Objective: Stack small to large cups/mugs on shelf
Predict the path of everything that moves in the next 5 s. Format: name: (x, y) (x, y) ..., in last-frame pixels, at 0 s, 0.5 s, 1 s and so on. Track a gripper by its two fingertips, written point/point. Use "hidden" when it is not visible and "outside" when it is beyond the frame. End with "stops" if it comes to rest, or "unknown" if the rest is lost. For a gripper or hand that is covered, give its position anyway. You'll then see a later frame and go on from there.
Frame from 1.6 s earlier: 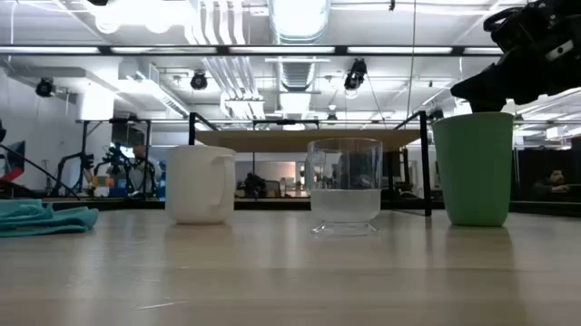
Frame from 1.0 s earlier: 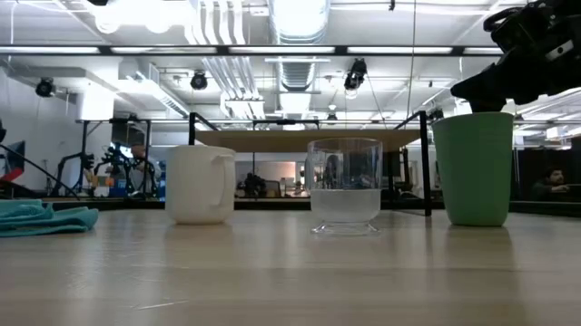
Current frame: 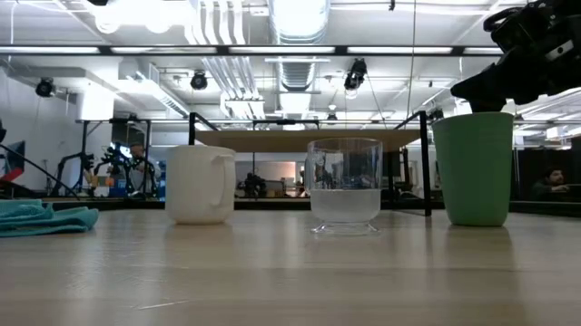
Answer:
robot's right gripper: (453, 92)/(452, 92) (453, 92)/(452, 92) (453, 92)/(452, 92) (453, 92)/(452, 92) (453, 92)/(452, 92) (439, 103)/(439, 103) (439, 103)/(439, 103) (439, 103)/(439, 104) (439, 103)/(439, 104) (435, 61)/(435, 61) outside

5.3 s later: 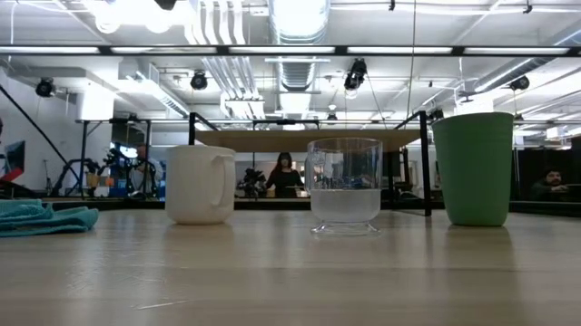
robot's left gripper: outside outside outside (229, 8)/(229, 8) (248, 23)/(248, 23) (272, 16)/(272, 16) outside outside outside stops
robot's right gripper: outside outside outside outside/(406, 7) (402, 30)/(401, 40) (393, 38)/(392, 50) (365, 83)/(367, 93) (363, 125)/(366, 134) (361, 141)/(363, 149) (369, 83)/(370, 92) (472, 78)/(470, 88)

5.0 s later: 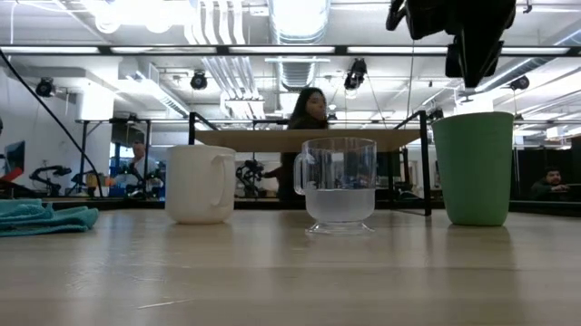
green plastic cup: (474, 168) (474, 165) (474, 161) (451, 112) (401, 56) (380, 73) (383, 90) (385, 96) stops
robot's left gripper: outside outside outside outside outside outside outside outside (265, 20)/(265, 20) (317, 61)/(317, 61) (355, 69)/(355, 69)
robot's right gripper: (472, 78)/(470, 88) (480, 113)/(478, 121) (477, 135)/(476, 138) (460, 77)/(460, 77) (396, 18)/(396, 18) (376, 51)/(376, 51) (379, 68)/(379, 68) (381, 73)/(381, 73) stops

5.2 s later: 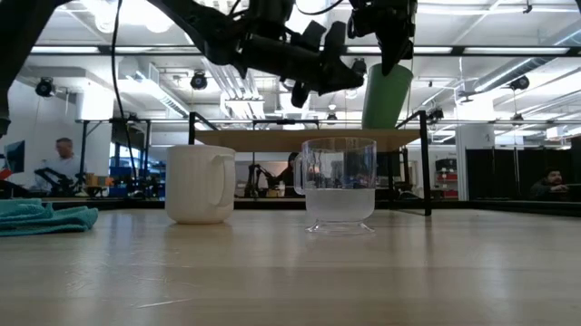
robot's left gripper: (358, 78)/(358, 78) (353, 106)/(353, 106) (361, 107)/(361, 107) (361, 105)/(361, 105) (362, 102)/(362, 102) (361, 104)/(361, 104) (352, 102)/(352, 102) (300, 46)/(300, 46) (230, 43)/(230, 43) (200, 81)/(200, 81) (199, 112)/(199, 112)
robot's right gripper: (383, 76)/(383, 76) (383, 76)/(383, 76) (382, 75)/(382, 75) (381, 75)/(381, 75) (373, 73)/(373, 76) (374, 71)/(375, 74) (370, 35)/(371, 38) outside (357, 13)/(356, 19) (355, 33)/(355, 39) (356, 37)/(355, 44)

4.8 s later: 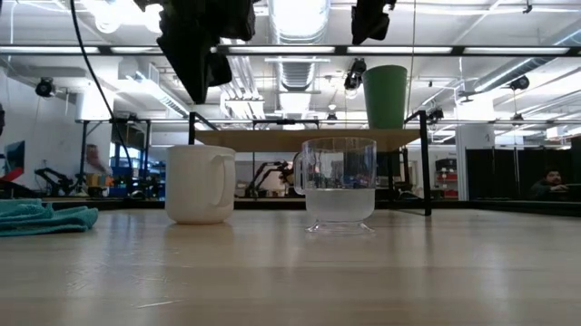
white mug: (200, 184) (200, 184) (200, 184) (201, 184) (206, 176) (213, 163) (219, 150) (240, 121) (263, 88) (278, 95) (292, 102)
robot's left gripper: (199, 99)/(199, 99) (204, 130)/(201, 127) (199, 131)/(194, 125) (206, 145)/(201, 141) (202, 159)/(197, 157) (201, 162)/(201, 162) (206, 138)/(206, 138) (254, 66)/(254, 66) (265, 69)/(265, 69) (292, 81)/(292, 81) (294, 85)/(294, 85)
robot's right gripper: (355, 36)/(355, 43) (355, 34)/(353, 42) (354, 34)/(353, 41) (352, 33)/(351, 41) (352, 33)/(351, 41) outside/(331, 8) outside outside outside outside outside

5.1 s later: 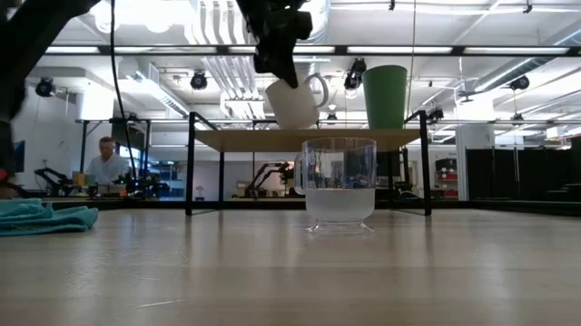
robot's left gripper: (294, 85)/(294, 85) (293, 86)/(293, 86) (300, 85)/(300, 83) (307, 82)/(308, 81) (294, 20)/(294, 17) outside (256, 15)/(254, 11) (299, 8)/(296, 2) (320, 91)/(316, 88) (326, 116)/(323, 114) (322, 124)/(318, 122)
robot's right gripper: outside outside outside outside outside (351, 21)/(350, 35) outside outside outside outside outside

